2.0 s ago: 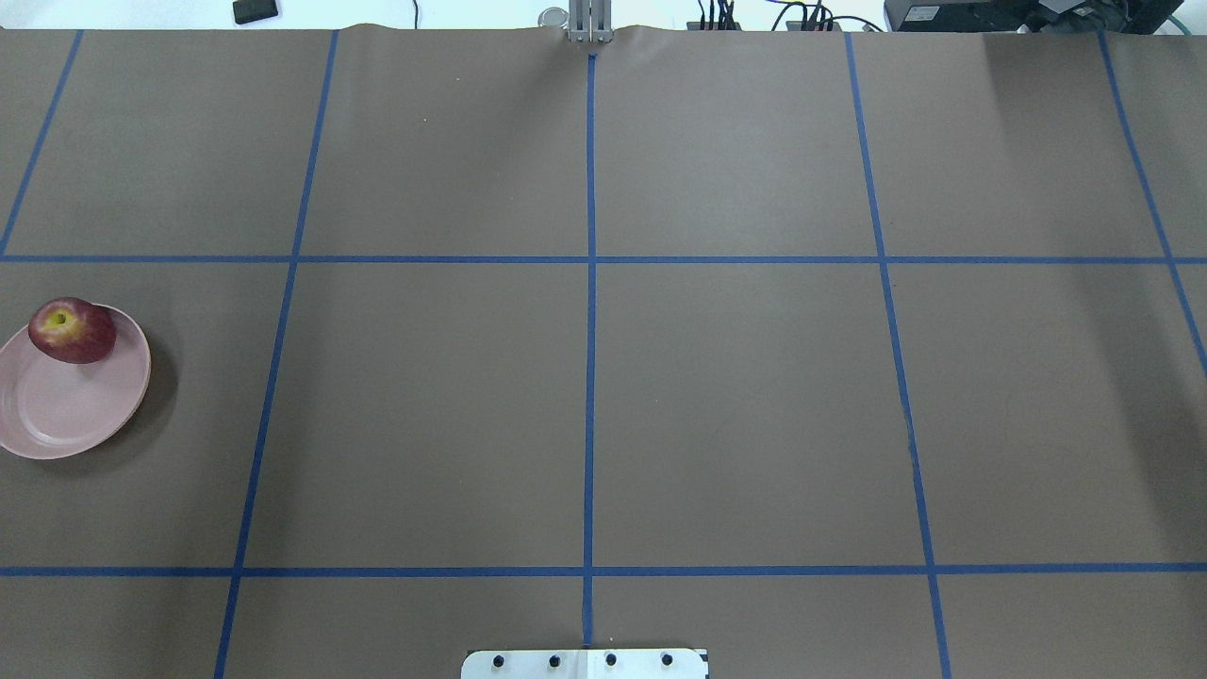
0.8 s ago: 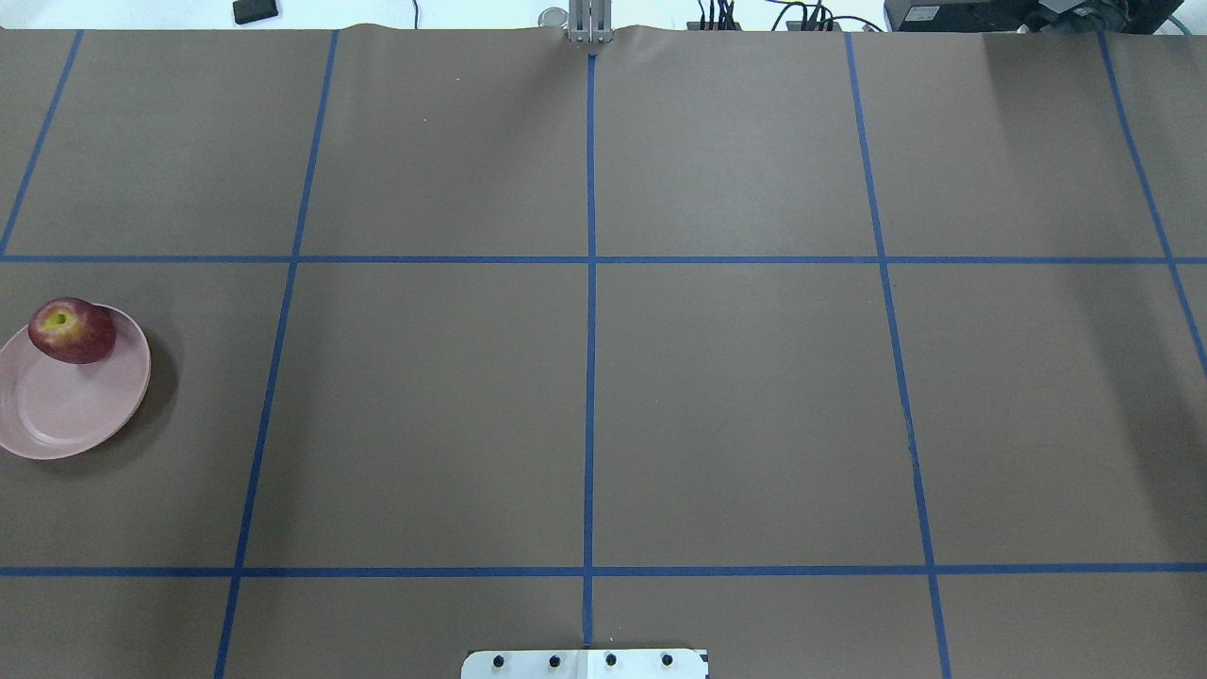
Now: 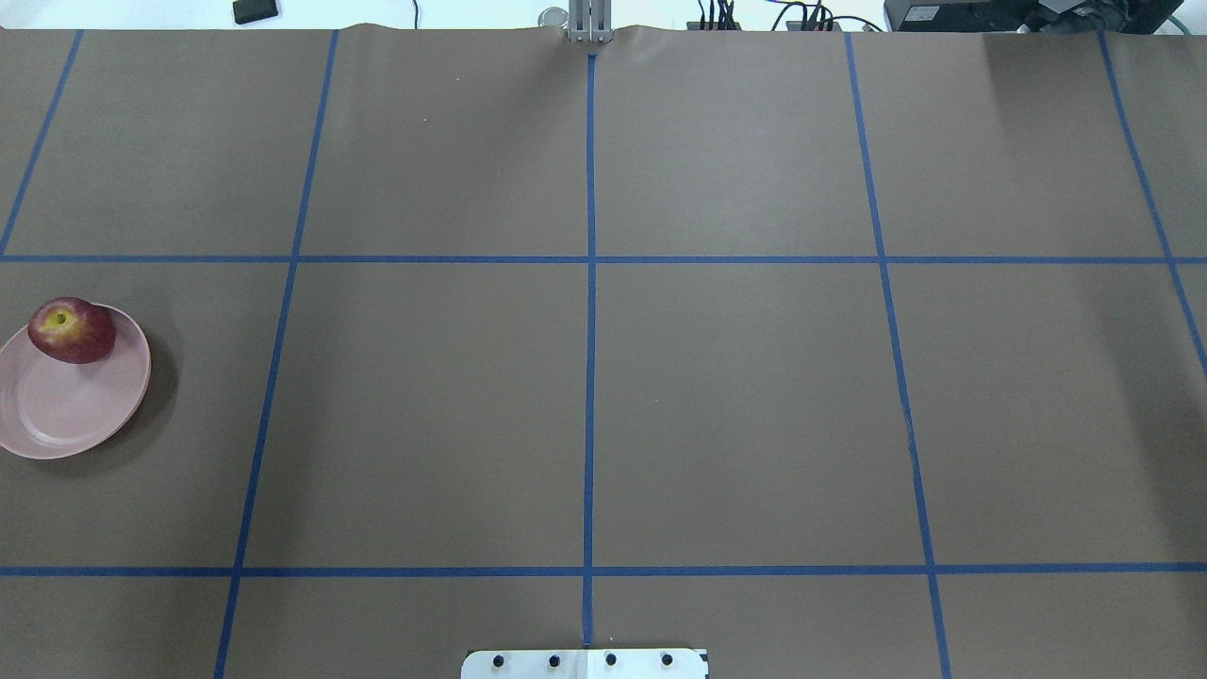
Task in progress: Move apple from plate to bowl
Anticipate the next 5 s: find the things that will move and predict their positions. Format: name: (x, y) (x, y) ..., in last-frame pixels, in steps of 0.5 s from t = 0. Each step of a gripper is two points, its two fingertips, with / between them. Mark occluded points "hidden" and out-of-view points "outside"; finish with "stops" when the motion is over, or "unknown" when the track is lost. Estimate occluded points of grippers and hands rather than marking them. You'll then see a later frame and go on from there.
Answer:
small pink bowl: hidden hidden hidden hidden hidden hidden hidden hidden (1109, 202) (867, 158) (661, 241)
robot's right gripper: outside outside outside outside outside outside outside outside (1179, 233)/(1181, 234) (906, 175)/(908, 175) (703, 247)/(706, 248)

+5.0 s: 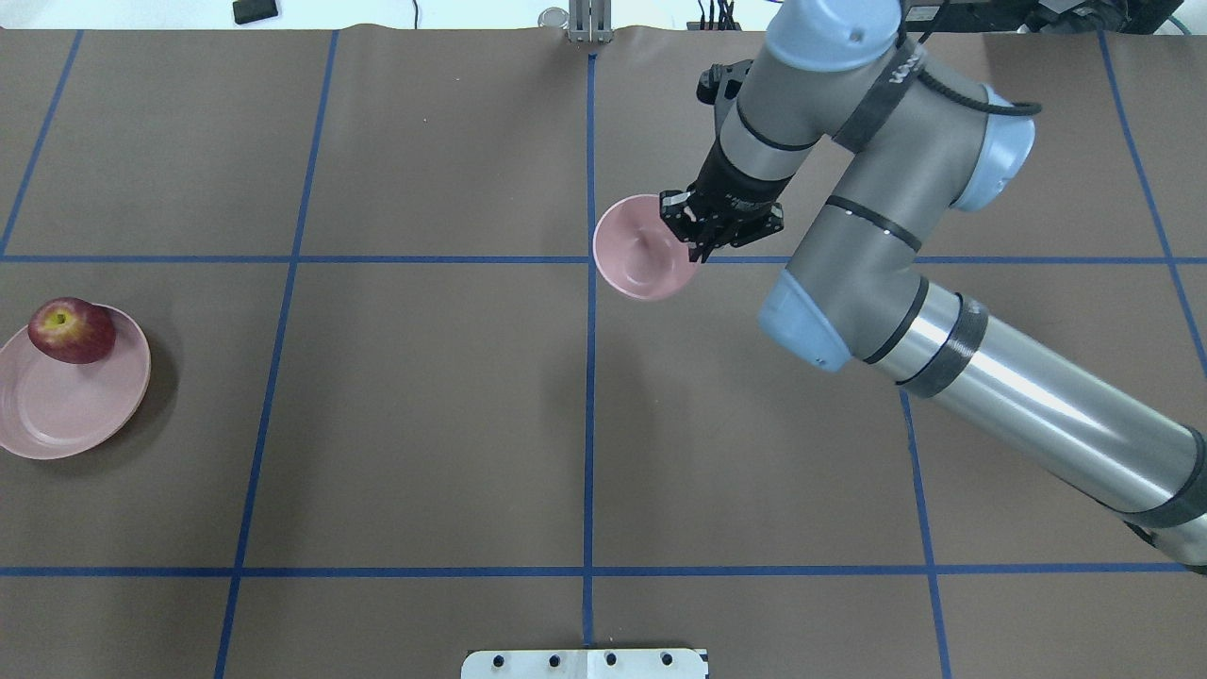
small pink bowl: (647, 247) (615, 283) (602, 301) (599, 307) stops
robot's left gripper: outside outside outside outside outside outside outside/(12, 255) outside/(56, 267) (9, 285)/(82, 284) (18, 297)/(90, 297) (26, 313)/(98, 314)
robot's right gripper: (698, 253)/(701, 254) (662, 294)/(664, 294) (642, 308)/(645, 308) (632, 311)/(643, 311) (635, 268)/(698, 268) (746, 178)/(820, 182) (851, 140)/(931, 138) (864, 140)/(944, 139) stops

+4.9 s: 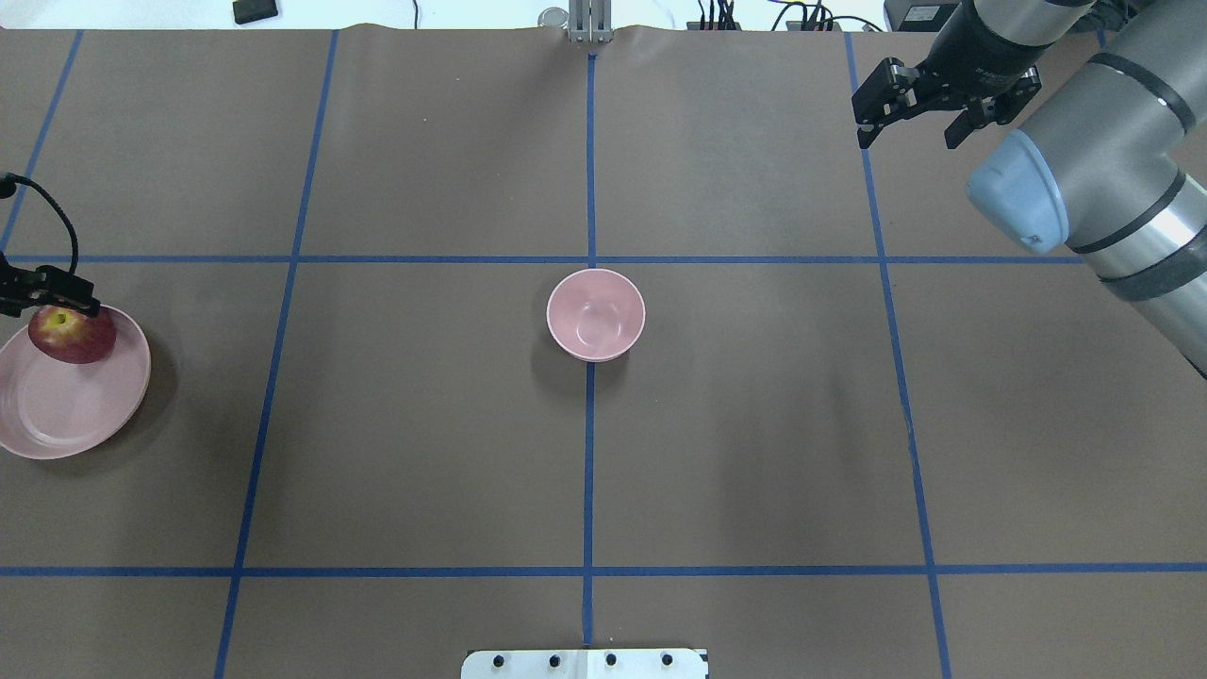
red apple: (72, 330) (72, 330) (76, 330) (83, 324) (138, 286) (353, 258) (512, 260) (572, 280) (592, 300) stops
robot's left gripper: (22, 309)/(94, 309) (34, 328)/(105, 330) (37, 333)/(107, 334) (53, 323)/(112, 324) (88, 274)/(155, 272) (322, 261)/(388, 250) (483, 263)/(542, 245) (551, 288)/(608, 268) (562, 307)/(619, 288) (561, 308)/(618, 287) (556, 300)/(622, 272)
robot's right gripper: (864, 142)/(944, 142) (863, 143)/(943, 142) (864, 142)/(944, 142) (865, 141)/(945, 141) (872, 139)/(952, 140) (876, 142)/(955, 143) (912, 150)/(990, 147) (927, 152)/(1006, 149) stops

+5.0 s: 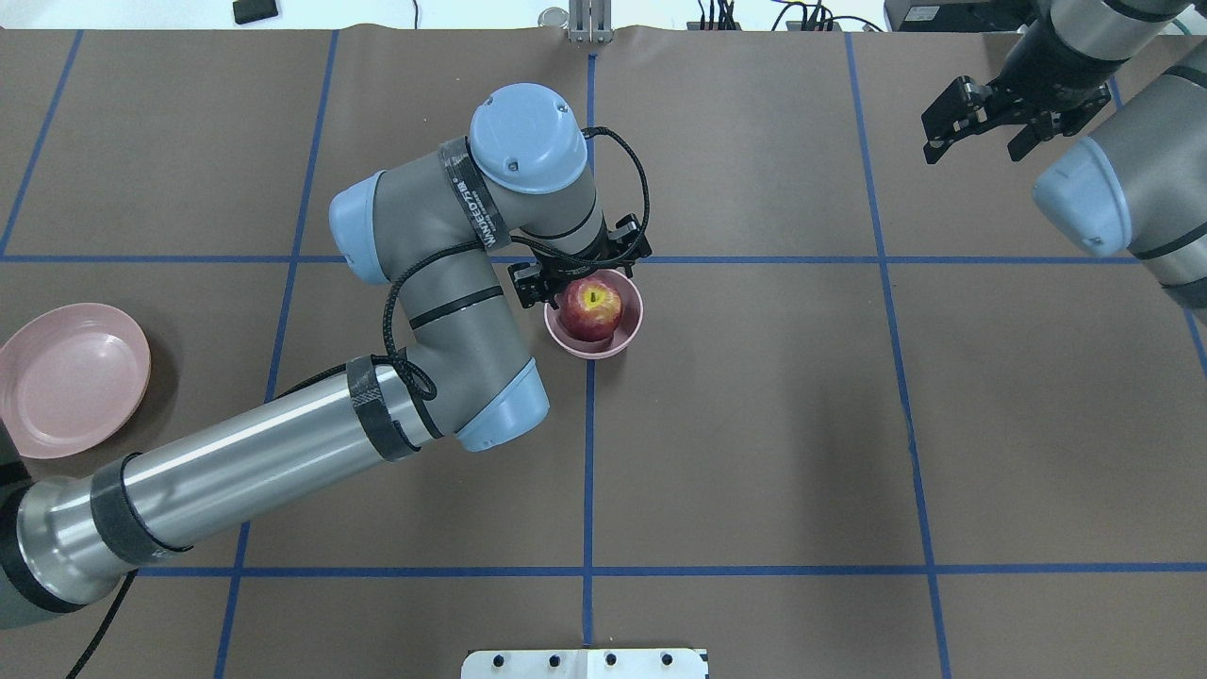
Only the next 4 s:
robot's left gripper: (555, 299)/(622, 271) (465, 277)/(539, 259) (231, 208)/(317, 217) outside/(79, 166) outside outside outside outside outside
robot's right gripper: (930, 157)/(1008, 153) (961, 141)/(1038, 134) (1056, 113)/(1131, 114) (1195, 125)/outside outside outside outside outside outside

